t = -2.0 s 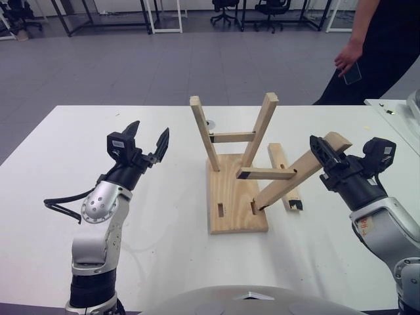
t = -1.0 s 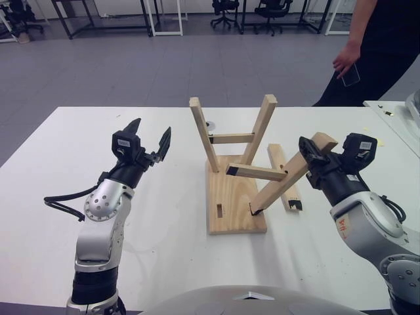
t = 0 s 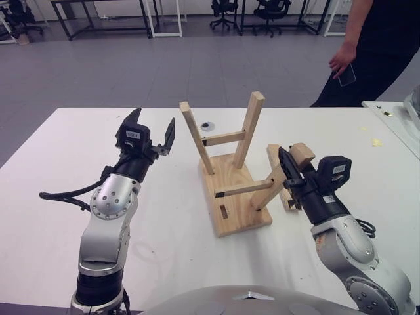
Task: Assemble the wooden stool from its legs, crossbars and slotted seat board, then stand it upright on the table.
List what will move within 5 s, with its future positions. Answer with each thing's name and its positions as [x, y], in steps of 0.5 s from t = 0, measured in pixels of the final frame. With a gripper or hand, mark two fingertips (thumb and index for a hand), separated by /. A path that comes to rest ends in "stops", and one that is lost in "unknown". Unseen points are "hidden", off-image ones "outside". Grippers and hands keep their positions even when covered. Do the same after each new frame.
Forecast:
wooden stool seat with two legs: [232, 177] [233, 173] [233, 173] [233, 173] [233, 173] [233, 173] [233, 173] [233, 173] [224, 173] [213, 172] [210, 172]
wooden leg with crossbar: [272, 180] [283, 169] [283, 169] [283, 169] [284, 169] [284, 169] [284, 169] [284, 169] [263, 174] [236, 179] [233, 179]
slotted wooden leg: [285, 176] [285, 176] [285, 176] [288, 165] [268, 36] [249, 21] [241, 28] [185, 20] [166, 86] [159, 172] [160, 173]
left gripper: [140, 108]/[174, 117] [134, 110]/[167, 117] [147, 115]/[178, 123] [130, 96]/[163, 102] outside outside outside outside outside [126, 142]/[140, 136] [129, 143]/[145, 138]
right gripper: [280, 147]/[297, 147] [327, 17]/[365, 10] [278, 190]/[298, 184] [287, 180]/[302, 175] [261, 56]/[288, 34] [254, 56]/[279, 31] [253, 71]/[278, 43] [306, 71]/[343, 43] [290, 128]/[319, 103] [253, 201]/[269, 179] [254, 175]/[277, 153]
hand on the left: [336, 70]/[333, 79] [335, 64]/[330, 73] [322, 72]/[319, 82] [322, 72]/[318, 82] [308, 64]/[303, 73] [306, 62]/[300, 70] [305, 62]/[299, 71] [303, 63]/[298, 73] [301, 67]/[297, 76] [299, 70]/[295, 79] [300, 70]/[296, 80]

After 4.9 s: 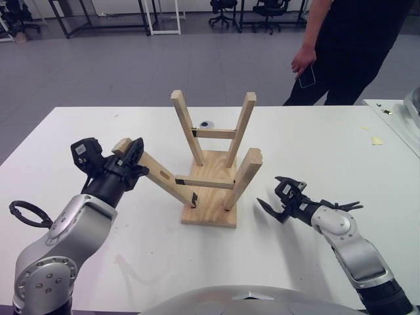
wooden stool seat with two legs: [211, 172] [207, 171] [204, 165] [209, 164] [211, 164] [211, 164] [203, 169] [199, 176] [220, 174] [234, 170] [233, 176]
wooden leg with crossbar: [234, 179] [230, 177] [231, 166] [236, 165] [240, 165] [240, 165] [195, 164] [139, 155] [172, 141] [199, 133] [200, 147]
slotted wooden leg: [159, 173] [164, 173] [167, 169] [174, 168] [177, 168] [177, 169] [174, 180] [167, 193] [177, 180] [198, 170] [196, 160]
left gripper: [127, 143]/[142, 138] [138, 143]/[156, 138] [142, 138]/[160, 133] [129, 82]/[162, 84] [134, 39]/[171, 43] [97, 35]/[124, 30] [80, 96]/[103, 91] [117, 183]/[140, 190] [137, 179]/[155, 189] [149, 180]/[167, 192] [165, 177]/[182, 190]
right gripper: [257, 198]/[274, 177] [241, 80]/[285, 54] [186, 146]/[200, 124] [189, 133]/[211, 105] [208, 74]/[242, 47] [245, 100]/[270, 78] [264, 123]/[285, 98] [243, 122]/[264, 95] [239, 168]/[255, 149] [276, 189]/[294, 170] [281, 193]/[295, 172]
hand on the left: [299, 70]/[295, 80] [301, 71]/[297, 80] [301, 70]/[298, 79] [298, 67]/[295, 77] outside outside [295, 67]/[291, 74] outside [326, 51]/[321, 53] outside outside

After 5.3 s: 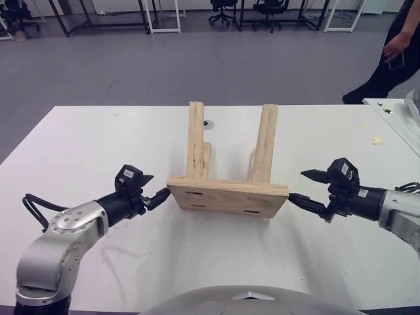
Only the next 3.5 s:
wooden stool seat with two legs: [231, 184] [234, 197] [236, 189] [237, 155] [235, 149] [232, 168] stops
wooden leg with crossbar: [202, 167] [199, 181] [202, 174] [195, 144] [190, 140] [188, 164] stops
slotted wooden leg: [195, 144] [193, 160] [198, 150] [194, 139] [183, 194] [180, 220] stops
left gripper: [154, 176]/[171, 189] [153, 195]/[166, 214] [182, 188]/[192, 205] [176, 143]/[182, 152] [170, 134]/[175, 127] [137, 143]/[135, 133] [109, 142]/[113, 134] [98, 150]/[120, 146]
right gripper: [287, 196]/[301, 173] [294, 221]/[305, 194] [274, 215]/[283, 192] [291, 155]/[298, 148] [295, 132]/[300, 139] [310, 155]/[308, 167] [318, 152]/[321, 162] [309, 139]/[329, 142]
hand on the left: [388, 56]/[384, 63] [378, 55]/[373, 62] [385, 59]/[379, 68] outside [417, 76]/[414, 79] [401, 78]/[397, 85] [388, 79]/[383, 89] [386, 78]/[380, 88]

